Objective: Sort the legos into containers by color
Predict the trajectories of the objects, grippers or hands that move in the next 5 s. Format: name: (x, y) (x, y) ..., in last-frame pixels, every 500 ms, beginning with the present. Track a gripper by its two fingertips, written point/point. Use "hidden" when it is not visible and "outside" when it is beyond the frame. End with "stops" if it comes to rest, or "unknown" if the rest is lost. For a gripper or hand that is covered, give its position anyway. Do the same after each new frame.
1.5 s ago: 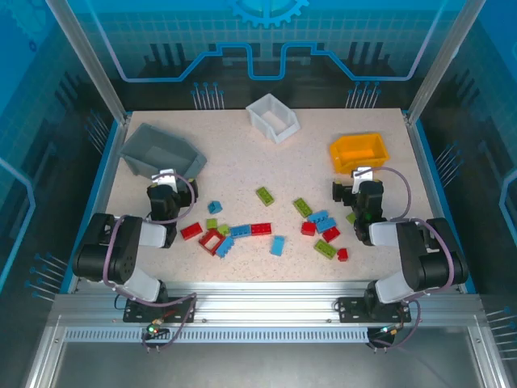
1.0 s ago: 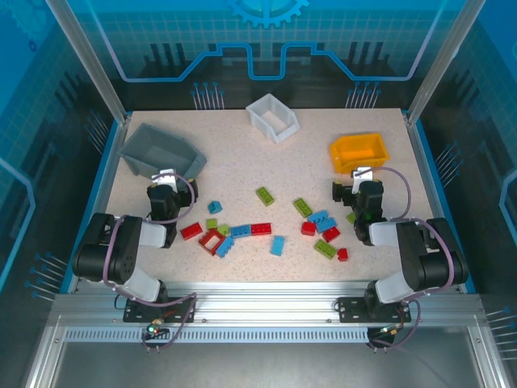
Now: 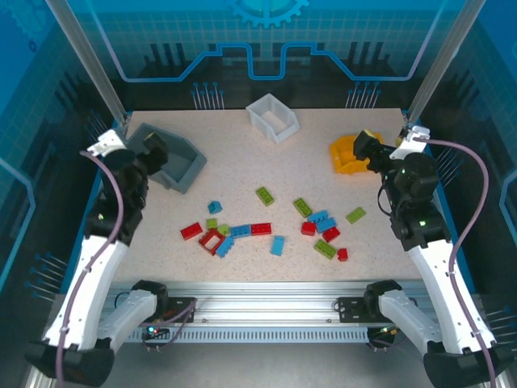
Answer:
grey bin: (163, 157) (163, 157) (163, 157) (201, 161) (208, 161) stops
white bin: (273, 118) (273, 118) (273, 118) (273, 118) (273, 118) (273, 118) (273, 118) (272, 134) (272, 150) (270, 159) (267, 159)
robot's left gripper: (124, 155)/(153, 138) (136, 174)/(153, 159) (150, 173)/(157, 168) (179, 167)/(181, 166) (186, 166)/(191, 165) (180, 152)/(189, 146) (194, 165)/(206, 160) (202, 171)/(213, 166) (212, 185)/(223, 181) (214, 187)/(225, 184) (214, 188)/(226, 185)
robot's right gripper: (365, 131)/(395, 140) (316, 160)/(339, 163) (304, 164)/(326, 166) (297, 156)/(319, 156) (277, 137)/(294, 135) (266, 132)/(279, 128) (265, 134)/(273, 132) (268, 133)/(270, 133) (261, 161)/(263, 161) (257, 170)/(259, 170) (252, 170)/(266, 170)

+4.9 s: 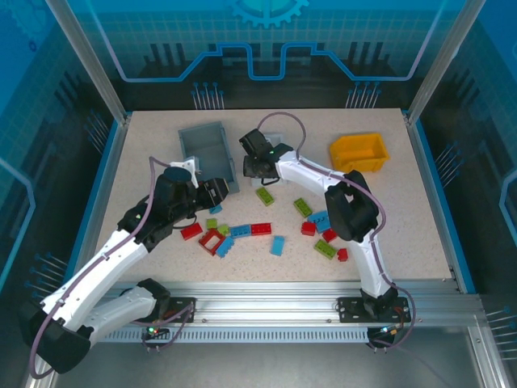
orange bin: (359, 153) (359, 153) (359, 153) (355, 152) (333, 151) (303, 157) (300, 161) stops
long green brick: (302, 208) (302, 208) (302, 208) (302, 208) (302, 208) (302, 208) (302, 208) (302, 208) (302, 208) (303, 199) (303, 185)
robot's left gripper: (214, 188)/(225, 184) (240, 189)/(252, 188) (284, 191)/(296, 194) (283, 190)/(296, 193) (271, 183)/(283, 186) (256, 186)/(268, 188) (255, 186)/(268, 189) (253, 191)/(266, 193) (240, 206)/(253, 205) (237, 228)/(249, 226) (241, 227)/(253, 225)
robot's right gripper: (250, 169)/(261, 169) (325, 141)/(339, 149) (365, 156)/(374, 172) (363, 159)/(367, 166) (344, 147)/(346, 148) (314, 151)/(317, 151) (309, 155)/(313, 155) (313, 151)/(329, 152) (307, 168)/(326, 165) (293, 207)/(310, 201) (296, 207)/(304, 203)

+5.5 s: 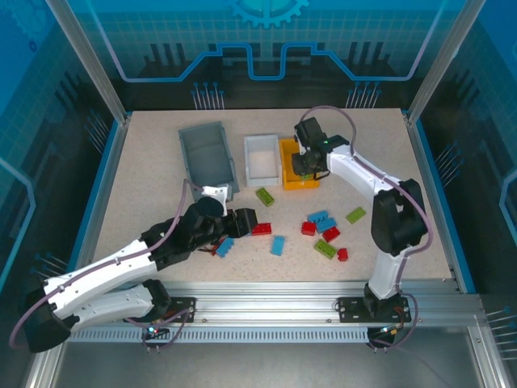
robot's left gripper: (243, 215)/(256, 214) (245, 215)/(258, 215) (214, 218)/(233, 216) (205, 217)/(226, 213) (208, 209)/(224, 205) (210, 207)/(218, 205) (238, 198)/(247, 197) (257, 166)/(265, 165) (255, 165)/(269, 163) (201, 226)/(212, 221) (199, 247)/(206, 242)
robot's right gripper: (298, 168)/(306, 166) (290, 162)/(304, 161) (281, 161)/(298, 157) (264, 213)/(280, 205) (257, 215)/(271, 206) (256, 215)/(270, 206) (273, 208)/(287, 202) (287, 198)/(303, 194) (286, 205)/(303, 201) (263, 233)/(276, 222) (244, 253)/(254, 238)

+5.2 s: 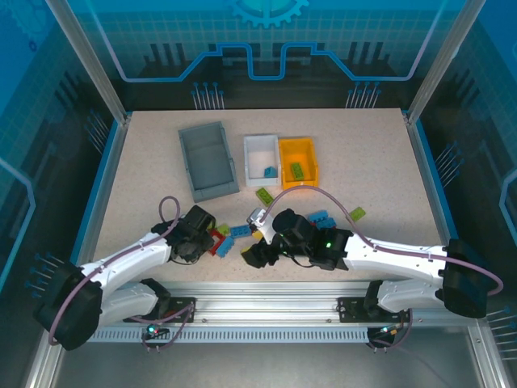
red window frame piece: (212, 241) (210, 214) (210, 178) (211, 147) (215, 154) (216, 158) stops
long blue brick: (225, 247) (232, 255) stops
long green brick: (355, 215) (355, 215) (355, 215) (355, 215) (355, 215) (356, 215) (356, 216) (357, 216) (341, 206) (305, 162) (304, 160)
robot's left gripper: (201, 248)/(206, 244) (198, 234)/(198, 234) (197, 145)/(197, 145) (200, 147)/(200, 147) (202, 151)/(208, 149) (203, 140)/(216, 136) (275, 207)/(292, 213) (278, 208)/(295, 214) (266, 203)/(284, 208) (254, 185)/(273, 187) (253, 188)/(272, 190)
robot's right gripper: (243, 251)/(254, 236) (246, 241)/(258, 227) (232, 182)/(252, 172) (221, 168)/(242, 159) (230, 175)/(251, 166) (304, 171)/(327, 175) (351, 202)/(368, 215) (353, 212)/(362, 221) (340, 203)/(345, 206) (294, 156)/(302, 157) (296, 151)/(312, 151)

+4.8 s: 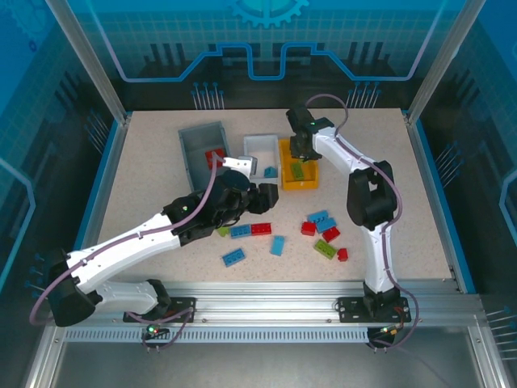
long red brick: hidden (191, 231) (191, 231) (192, 231) (190, 230) (187, 203) (207, 161) (212, 169) (216, 175) stops
robot's left gripper: (255, 186)/(274, 187) (237, 196)/(254, 194) (184, 234)/(196, 219) (191, 243)/(191, 223) (190, 236)/(189, 228) (177, 204)/(181, 196) (206, 156)/(213, 152) (206, 168)/(220, 161) (214, 159)/(229, 152) (200, 205)/(214, 199) (197, 210)/(210, 204)
robot's right gripper: (299, 153)/(309, 154) (284, 143)/(302, 142) (249, 204)/(264, 191) (241, 218)/(254, 203) (238, 222)/(250, 207) (239, 205)/(254, 192) (237, 188)/(254, 178) (247, 188)/(265, 180) (256, 220)/(271, 206) (241, 237)/(248, 217) (239, 239)/(243, 223)

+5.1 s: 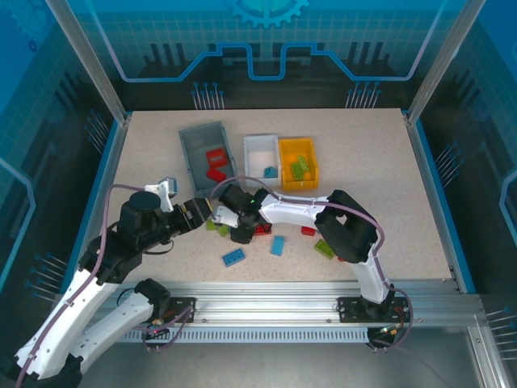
long red brick: (262, 229) (263, 229) (263, 229) (263, 229) (263, 229) (263, 229) (263, 230) hidden hidden hidden (195, 169)
robot's left gripper: (196, 210)/(210, 204) (203, 205)/(217, 199) (232, 200)/(245, 195) (236, 201)/(251, 199) (249, 213)/(265, 225) (263, 219)/(269, 238) (260, 223)/(265, 238) (258, 218)/(261, 225) (207, 155)/(215, 155) (195, 164)/(203, 162) (196, 160)/(210, 155)
robot's right gripper: (239, 237)/(242, 224) (247, 207)/(252, 200) (256, 162)/(263, 160) (254, 167)/(268, 165) (277, 165)/(293, 161) (297, 212)/(313, 206) (295, 215)/(311, 210) (291, 216)/(306, 211) (255, 208)/(270, 198) (232, 190)/(248, 181) (233, 189)/(250, 180)

